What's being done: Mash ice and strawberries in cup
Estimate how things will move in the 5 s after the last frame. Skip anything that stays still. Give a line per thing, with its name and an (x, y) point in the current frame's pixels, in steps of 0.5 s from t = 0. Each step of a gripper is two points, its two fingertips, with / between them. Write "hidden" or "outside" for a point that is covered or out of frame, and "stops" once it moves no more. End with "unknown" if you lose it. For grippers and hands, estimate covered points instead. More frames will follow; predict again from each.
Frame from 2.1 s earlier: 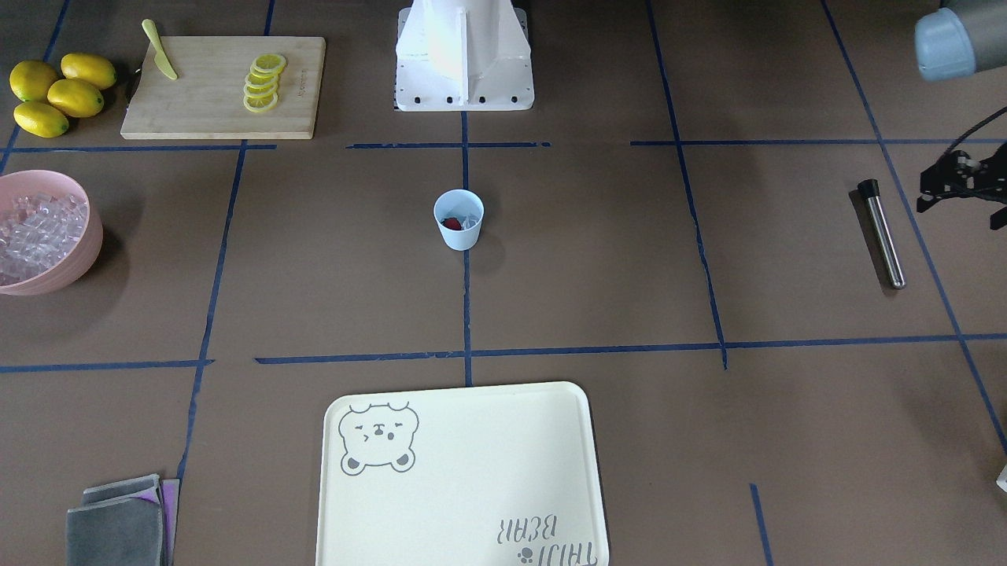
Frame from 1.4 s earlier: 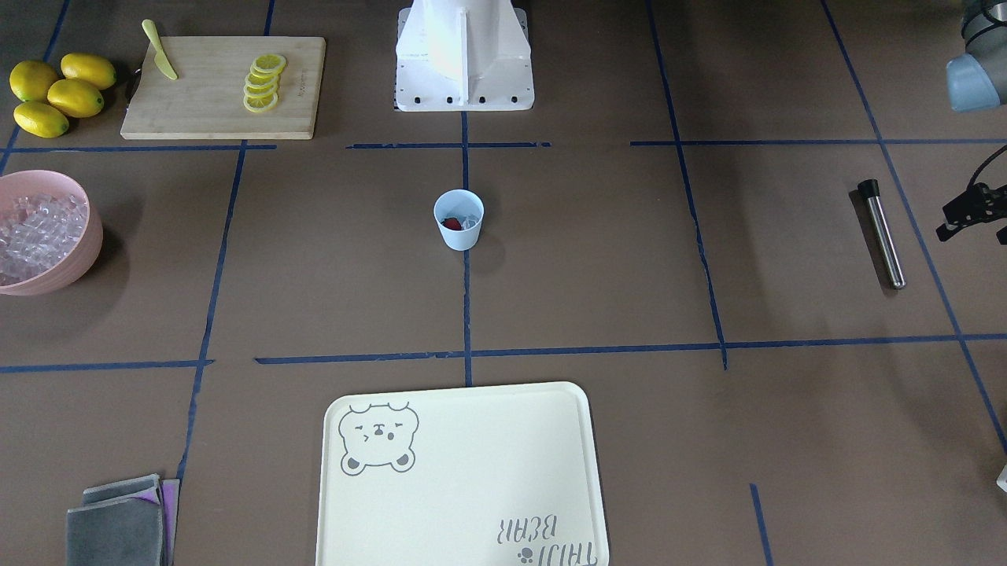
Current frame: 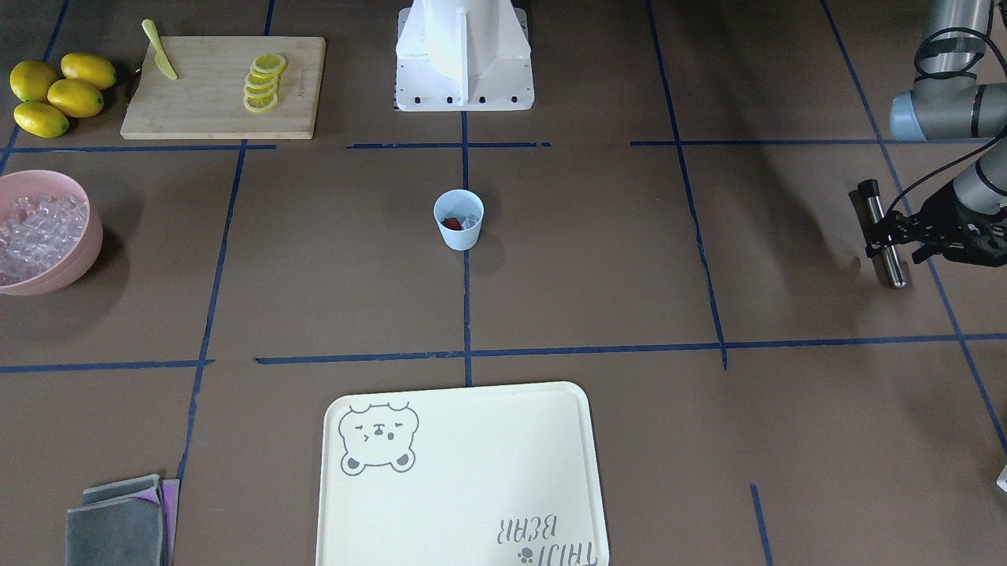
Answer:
steel muddler with black tip: (883, 234) (879, 237) (843, 236) (736, 227) (630, 217) (560, 190) (502, 158) (457, 138) (455, 154) (452, 166) (448, 168)
robot's left gripper: (913, 259)/(868, 253) (894, 262)/(877, 260) (871, 270)/(855, 265) (779, 285)/(763, 273) (633, 247)/(620, 228) (514, 187)/(506, 168) (454, 127)/(448, 111) (444, 130)/(438, 115) (437, 139)/(431, 126) (438, 156)/(433, 144) (429, 156)/(423, 144)

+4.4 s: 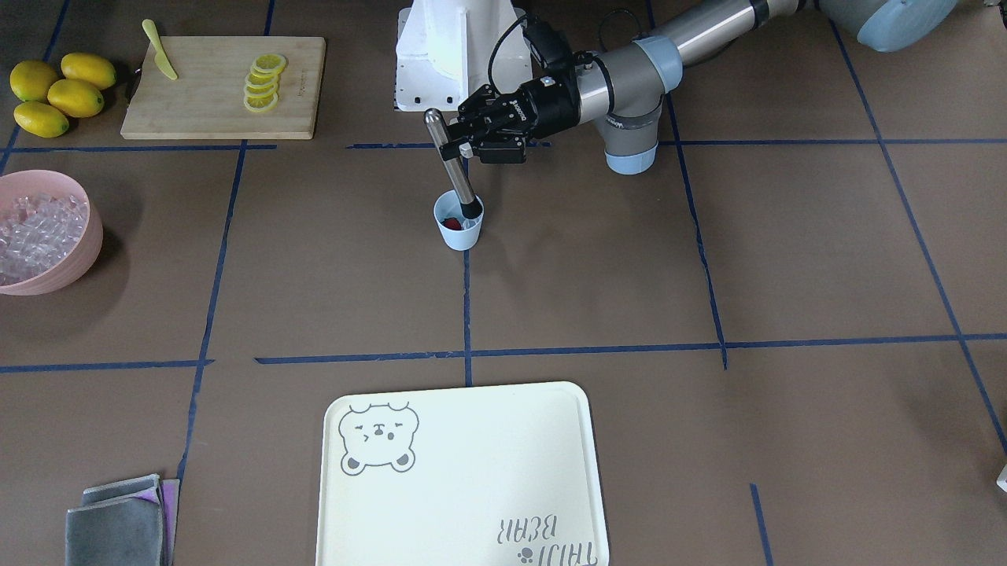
steel muddler with black tip: (453, 165) (449, 168) (444, 170) (436, 167) (440, 159) (477, 152) (514, 145) (653, 175) (816, 214) (864, 221) (890, 222)
robot's left gripper: (440, 153)/(434, 141) (429, 155)/(424, 143) (429, 159)/(424, 147) (422, 155)/(416, 144) (410, 152)/(404, 139) (416, 146)/(406, 132) (484, 153)/(473, 142) (617, 192)/(604, 182) (817, 233)/(796, 225) (952, 240)/(932, 237) (971, 247)/(954, 247)

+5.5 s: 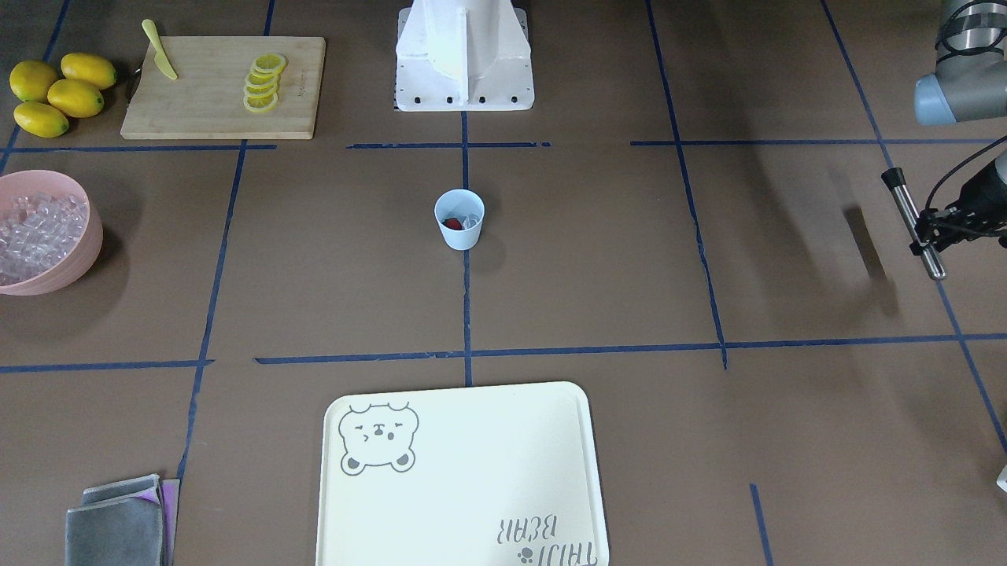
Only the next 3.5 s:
steel muddler with black tip: (914, 223) (899, 223) (883, 223) (875, 223) stops
robot's left gripper: (930, 251)/(915, 251) (896, 248)/(881, 247) (909, 245)/(865, 243) (938, 240)/(889, 231) outside/(982, 206) outside outside outside

